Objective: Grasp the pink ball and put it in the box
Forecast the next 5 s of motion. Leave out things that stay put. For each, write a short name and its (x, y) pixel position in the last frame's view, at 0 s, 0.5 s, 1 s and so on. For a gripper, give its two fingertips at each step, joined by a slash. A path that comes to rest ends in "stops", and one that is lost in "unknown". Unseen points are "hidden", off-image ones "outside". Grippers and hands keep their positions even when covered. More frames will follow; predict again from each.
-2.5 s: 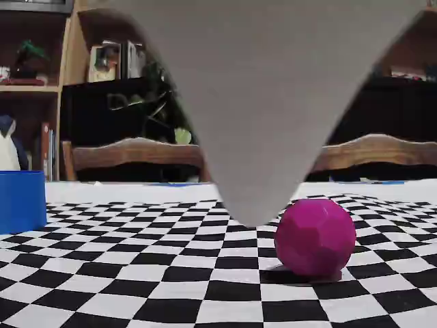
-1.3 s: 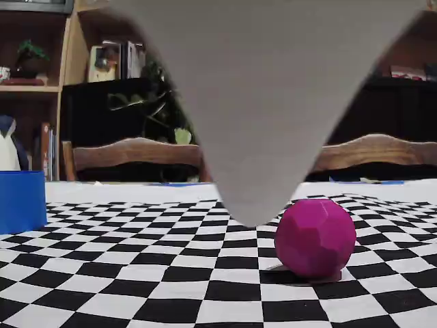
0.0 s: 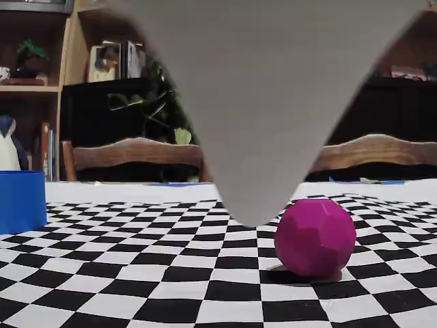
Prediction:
pink faceted ball: (315, 238) (315, 238) (314, 238) (309, 238) (304, 238) (301, 238) (301, 238) (300, 238) (295, 238) (290, 238) (273, 238)
robot gripper: (251, 220)/(251, 225) (249, 148)/(249, 153) (247, 90)/(247, 94) outside outside outside outside outside outside outside outside

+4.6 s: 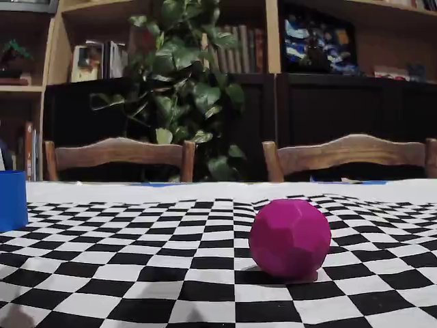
pink faceted ball: (290, 238) (269, 238) (256, 239) (243, 239) (231, 239) (223, 239) (215, 239) (209, 239) (202, 239) (194, 239) (188, 239)
robot gripper: outside outside outside outside (100, 18)/(269, 9) (95, 44)/(270, 35) (92, 69)/(271, 61) (90, 94)/(273, 87) (91, 117)/(273, 110) (92, 140)/(273, 134) (93, 160)/(273, 155)

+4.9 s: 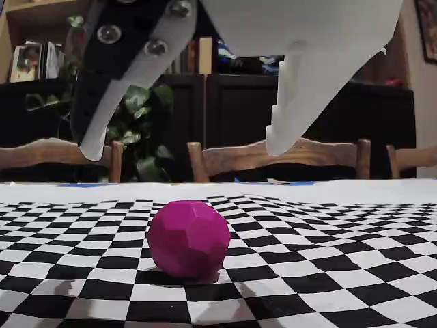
pink faceted ball: (188, 239) (188, 239) (188, 239) (188, 239) (188, 239) (188, 239) (188, 239) (188, 239) (189, 239) (193, 239) (198, 239)
robot gripper: (93, 158)/(273, 153) (95, 166)/(273, 163) (97, 174)/(273, 172) (100, 182)/(272, 182) (101, 194)/(272, 195) (102, 206)/(272, 208) (106, 214)/(271, 215) (108, 224)/(271, 226) (110, 234)/(270, 236) (110, 237)/(271, 239) (111, 241)/(271, 243)

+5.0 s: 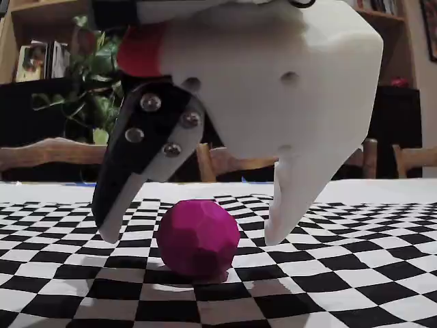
robot gripper: (111, 241)/(271, 243) (111, 243)/(271, 245) (111, 245)/(271, 247) (111, 246)/(271, 248) (112, 240)/(270, 242) (115, 225)/(269, 227) (115, 225)/(269, 228) (114, 229)/(269, 231) (114, 232)/(270, 234) (129, 238)/(270, 237) (147, 243)/(270, 239)

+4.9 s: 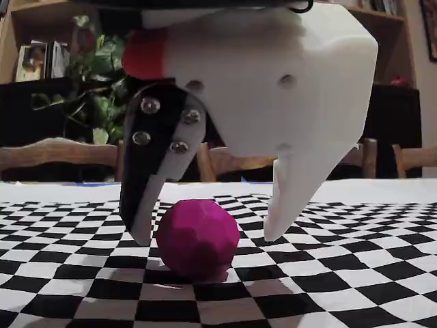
pink faceted ball: (198, 239) (211, 238) (223, 236) (225, 220) (225, 174) (224, 123) (224, 76) (223, 43) (224, 40) stops
robot gripper: (143, 243)/(270, 239) (159, 244)/(270, 239) (175, 245)/(271, 239) (178, 229)/(271, 223) (178, 183)/(269, 177) (180, 132)/(266, 126) (181, 85)/(264, 79) (182, 53)/(263, 47) (183, 50)/(262, 44) (184, 47)/(262, 41) (184, 46)/(261, 41)

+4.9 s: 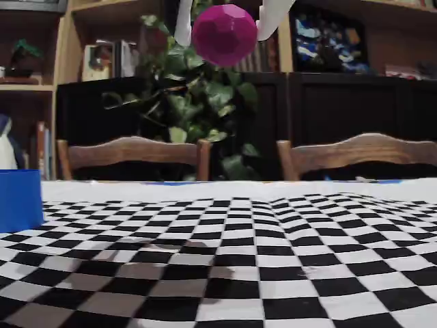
pink faceted ball: (224, 36) (224, 45) (224, 54) (224, 61) (225, 68) (225, 78) (225, 89) (226, 101) (226, 113) (226, 121) (227, 126)
robot gripper: (184, 44)/(262, 39) (185, 53)/(261, 48) (185, 62)/(260, 58) (187, 69)/(259, 64) (190, 75)/(257, 70) (192, 84)/(256, 80) (193, 95)/(255, 92) (194, 107)/(255, 104) (195, 118)/(254, 115) (196, 126)/(254, 123) (197, 131)/(255, 128)

